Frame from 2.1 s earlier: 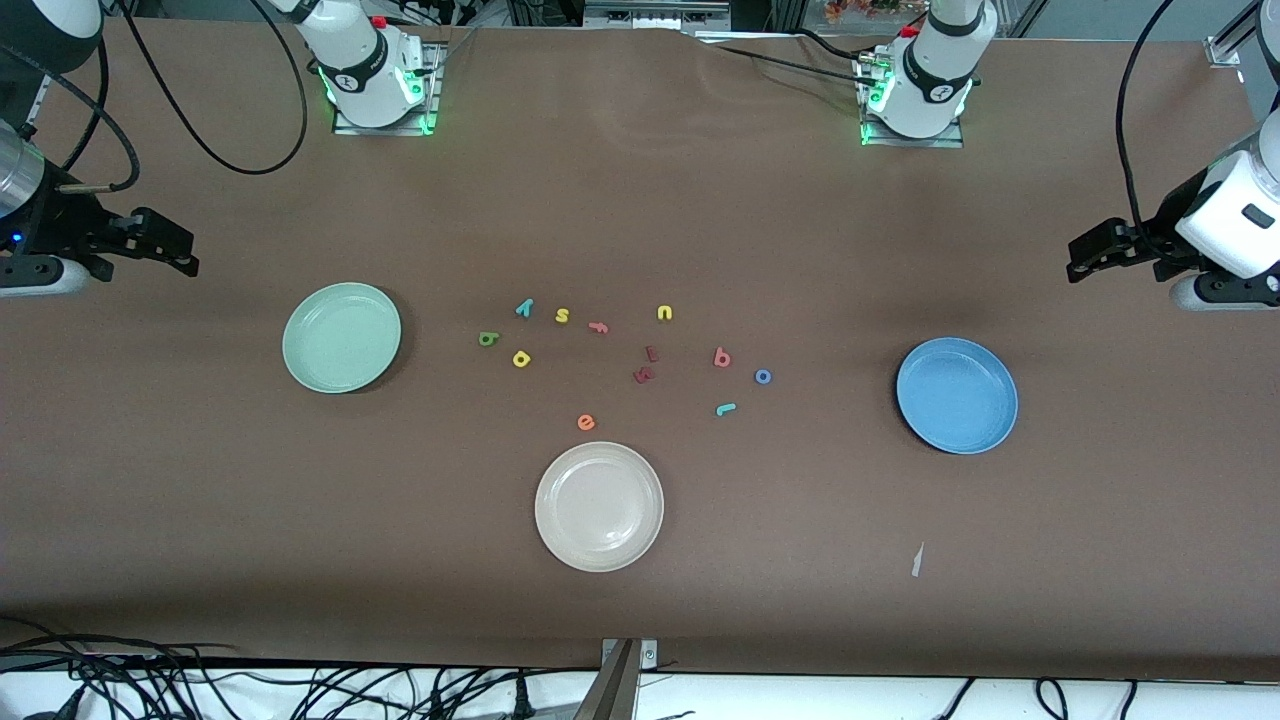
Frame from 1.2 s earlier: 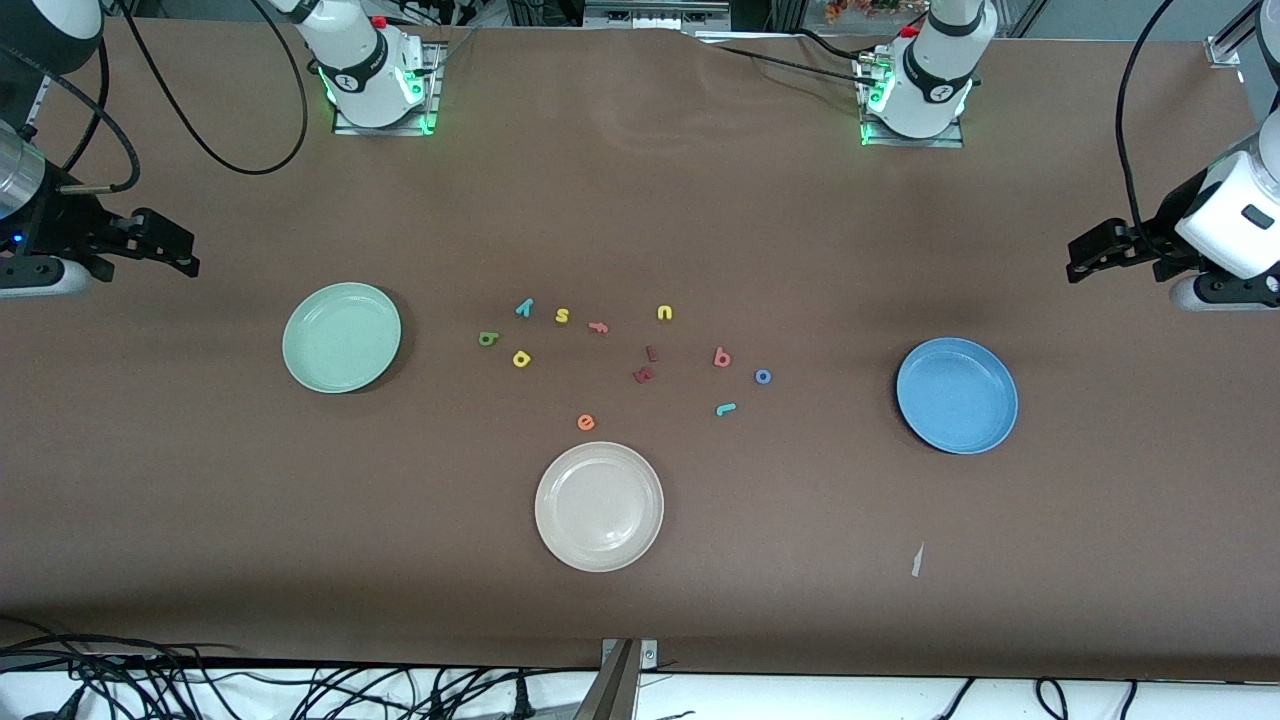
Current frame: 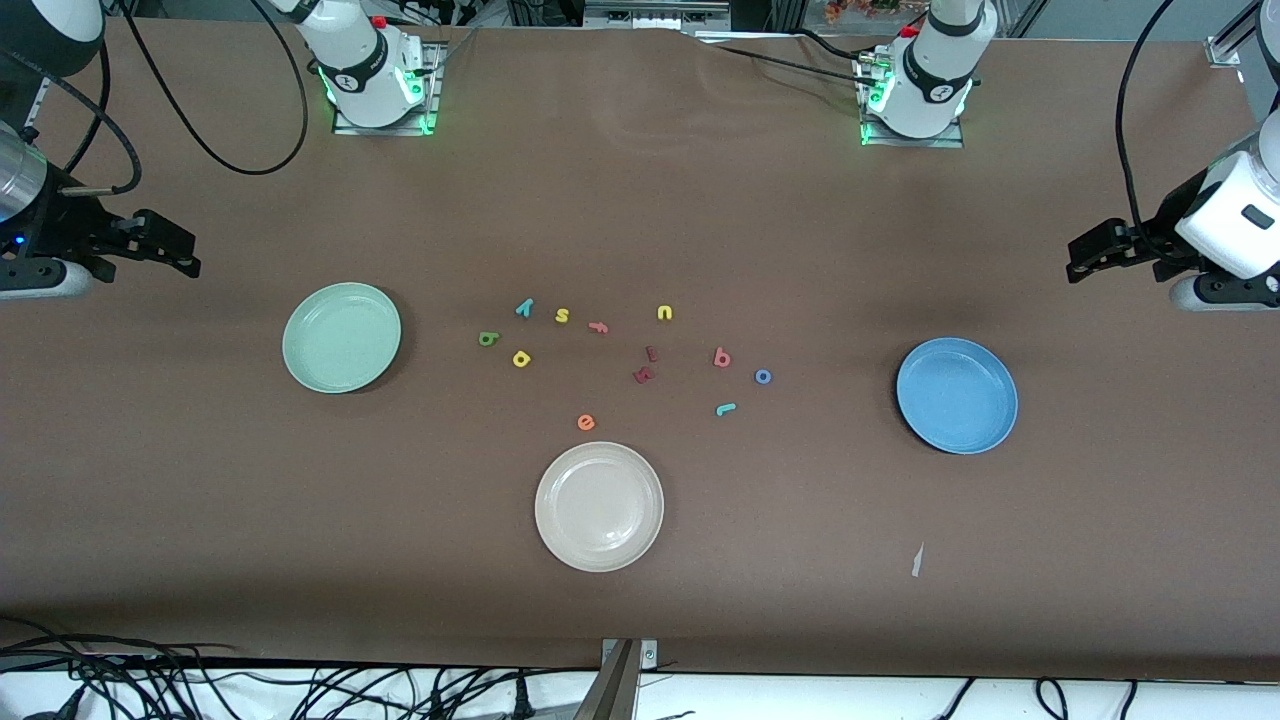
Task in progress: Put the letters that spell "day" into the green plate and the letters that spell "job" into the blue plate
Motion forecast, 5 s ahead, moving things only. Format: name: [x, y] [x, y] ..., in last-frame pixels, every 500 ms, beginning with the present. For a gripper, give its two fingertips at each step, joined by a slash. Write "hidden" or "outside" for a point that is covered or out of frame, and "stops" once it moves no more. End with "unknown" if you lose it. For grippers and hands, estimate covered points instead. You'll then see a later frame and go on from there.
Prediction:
robot's right gripper: [117, 275]/[194, 271] [117, 275]/[194, 271] [116, 275]/[194, 271] [116, 275]/[194, 271] [116, 275]/[194, 271] [116, 275]/[194, 271] [116, 275]/[194, 271] [116, 275]/[194, 271] [117, 275]/[194, 271] [156, 283]/[231, 279] [273, 298]/[341, 303]

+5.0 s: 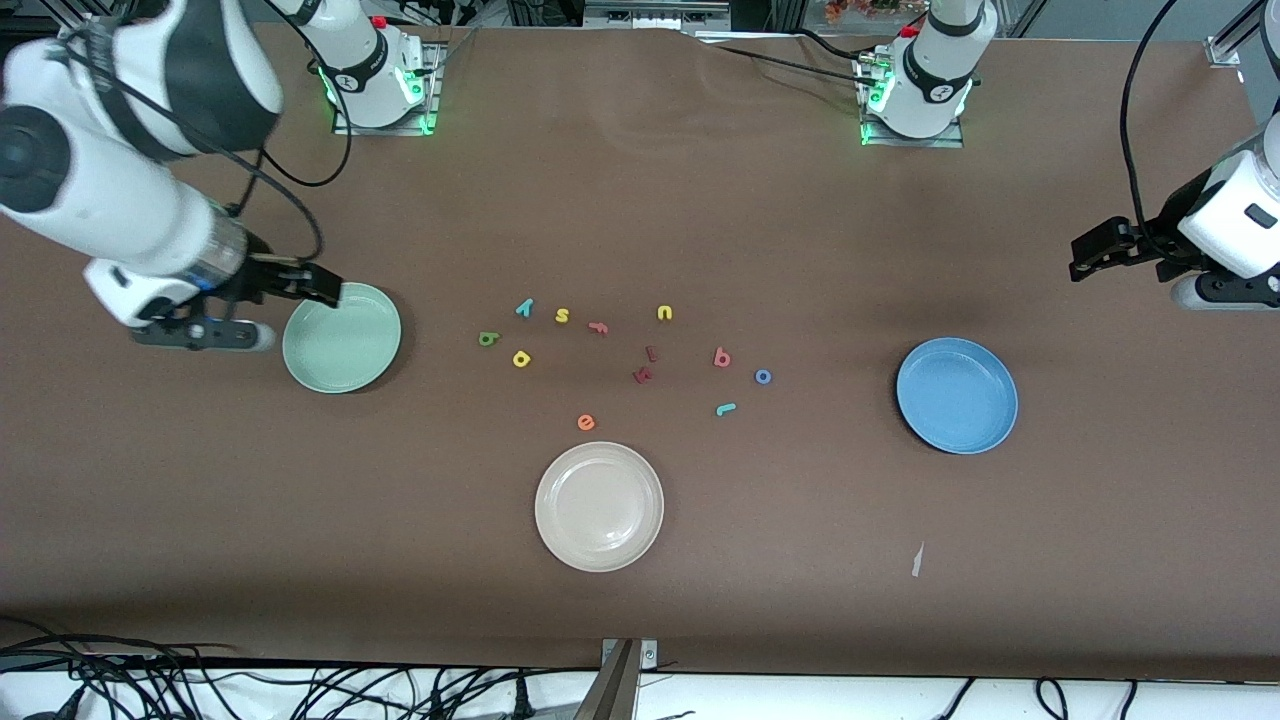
green letter d: [488, 338] [488, 338] [488, 338] [488, 338] [488, 338] [488, 338] [488, 338] hidden [362, 346] stops
robot's right gripper: [266, 298]/[335, 301] [385, 314]/[443, 329] [429, 315]/[475, 337] [464, 315]/[495, 335] [471, 326]/[499, 348] [482, 334]/[498, 346] [467, 341]/[479, 350] [366, 341]/[381, 349] [350, 334]/[368, 343] [350, 333]/[397, 354] [439, 353]/[488, 372]

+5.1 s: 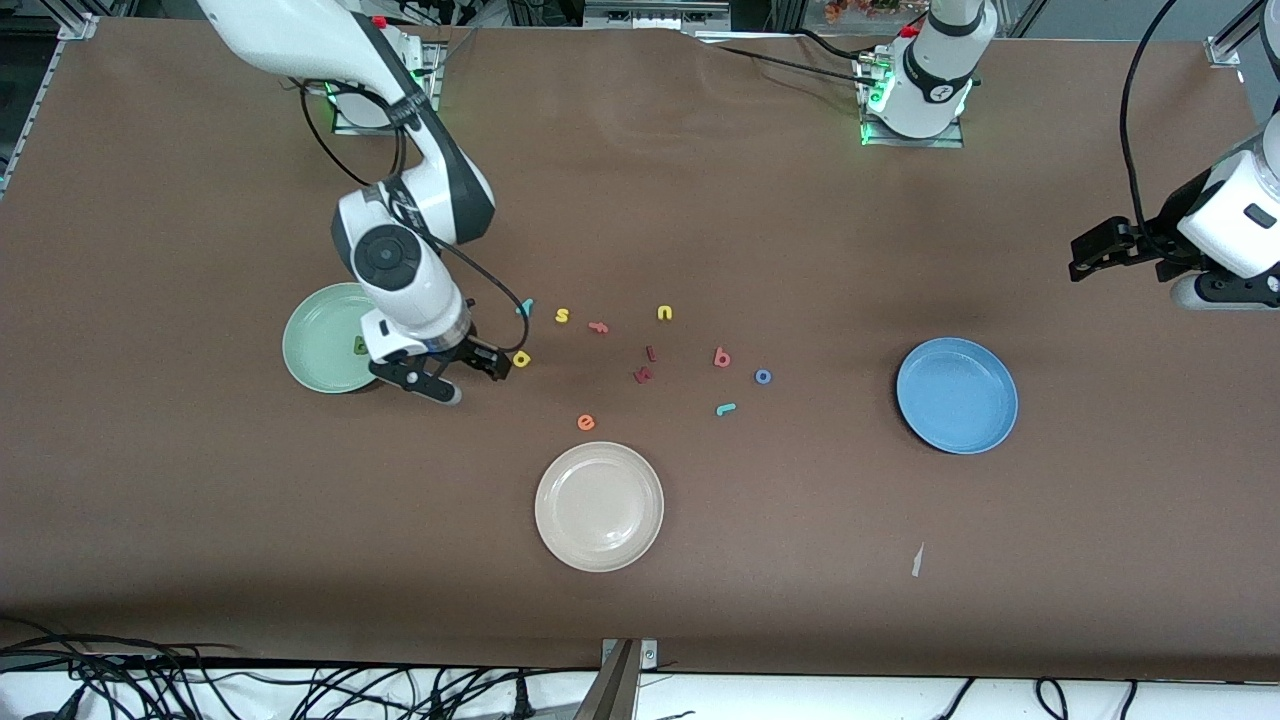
yellow letter a: [522, 358] [522, 358] hidden hidden hidden hidden hidden hidden [336, 312] hidden [336, 312]
robot's left gripper: [1075, 274]/[1155, 274] [1076, 274]/[1156, 274] [1076, 274]/[1156, 274] [1058, 279]/[1138, 281] [935, 313]/[1007, 320] [782, 364]/[843, 371] [748, 382]/[802, 390] [744, 370]/[795, 380] [741, 367]/[788, 375] [744, 370]/[780, 376] [749, 372]/[776, 377]
robot's right gripper: [446, 356]/[494, 375] [485, 357]/[519, 378] [503, 351]/[532, 371] [513, 356]/[528, 366] [513, 360]/[525, 368] [425, 360]/[440, 366] [339, 330]/[355, 334] [323, 304]/[338, 308] [308, 294]/[352, 306] [377, 285]/[425, 308] [469, 297]/[508, 318]

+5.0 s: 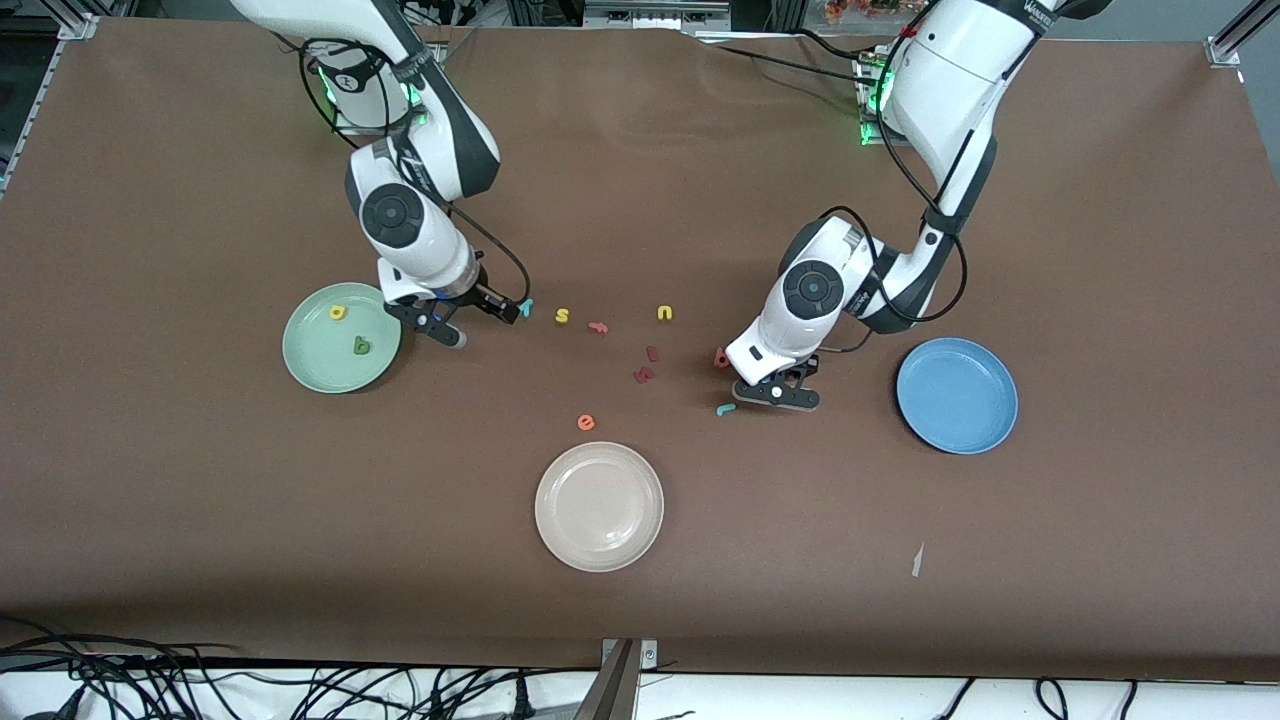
teal letter y: [524, 308] hidden hidden hidden hidden hidden hidden [338, 348] stops
robot's left gripper: [749, 372]/[776, 377] [755, 374]/[770, 377] [763, 384]/[779, 386] [850, 399]/[866, 404] [943, 403]/[958, 411] [926, 399]/[969, 422] [803, 384]/[858, 396] [730, 360]/[783, 366] [701, 356]/[751, 355] [701, 353]/[739, 352] [710, 354]/[732, 354]
robot's right gripper: [466, 296]/[506, 318] [506, 304]/[537, 320] [518, 311]/[531, 317] [495, 312]/[507, 318] [380, 328]/[393, 331] [321, 346]/[335, 348] [299, 343]/[344, 349] [245, 333]/[308, 337] [188, 317]/[262, 318] [145, 284]/[216, 287] [148, 260]/[218, 263]

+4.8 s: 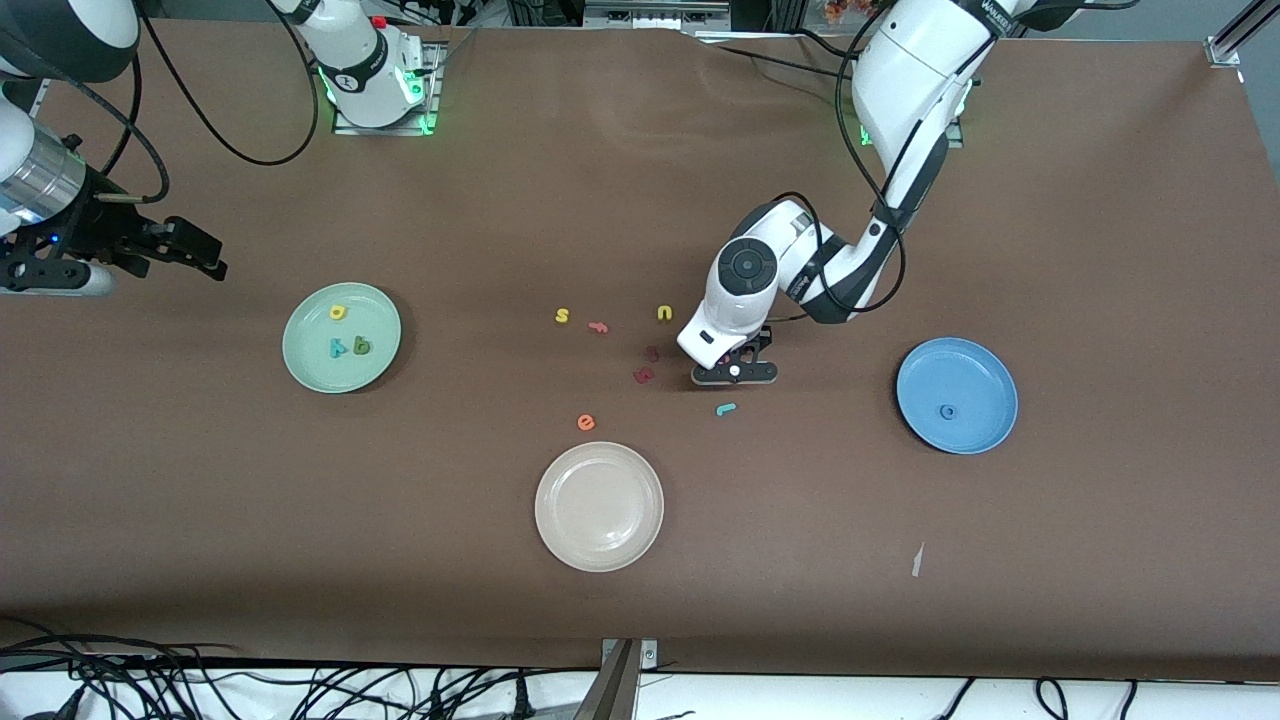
robot's left gripper: [706, 354]/[736, 353] [713, 355]/[727, 355] [735, 370]/[750, 370] [843, 390]/[859, 392] [947, 403]/[963, 408] [923, 398]/[968, 413] [812, 395]/[868, 399] [719, 401]/[772, 394] [697, 407]/[747, 398] [702, 409]/[744, 401] [701, 405]/[734, 400]
robot's right gripper: [149, 271]/[220, 273] [142, 258]/[213, 261] [121, 260]/[195, 264] stops

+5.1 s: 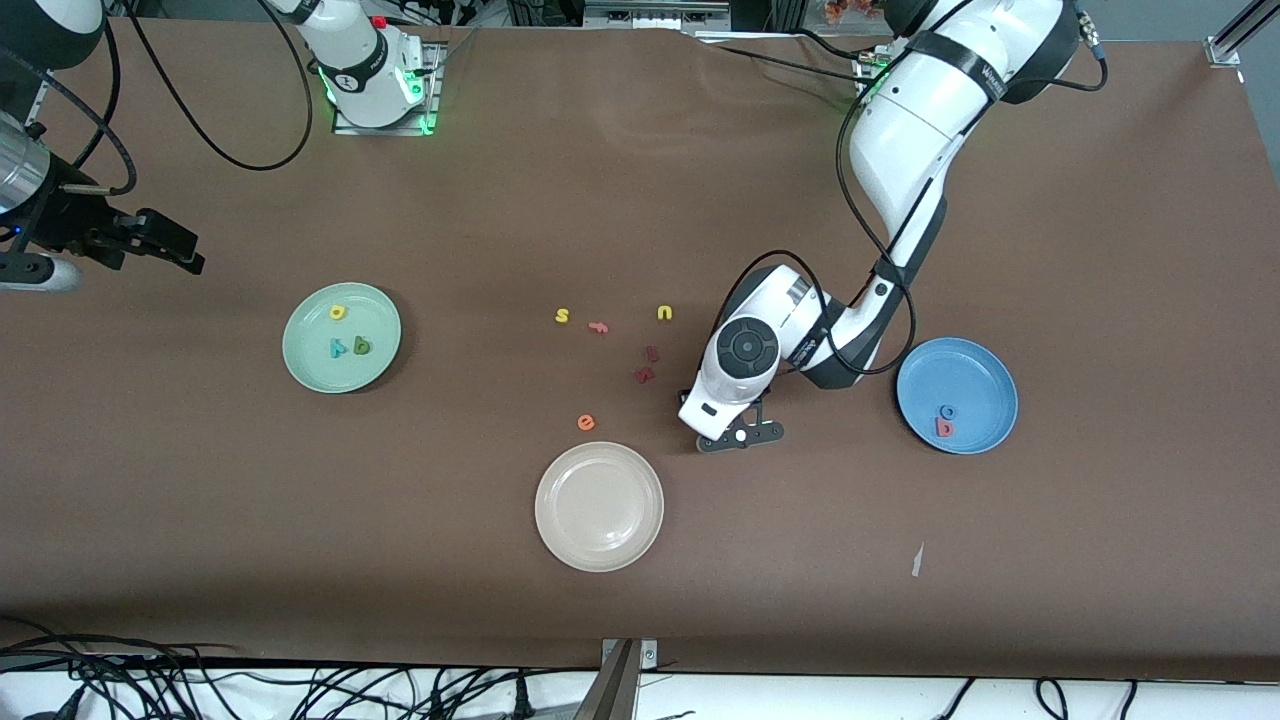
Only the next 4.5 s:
robot's left gripper: [702, 406]/[732, 400] [707, 408]/[732, 403] [710, 409]/[731, 405] [711, 409]/[730, 405] [769, 412]/[790, 411] [880, 418]/[901, 420] [951, 406]/[972, 410] [966, 399]/[1016, 406] [1042, 384]/[1111, 388] [1065, 363]/[1139, 364]

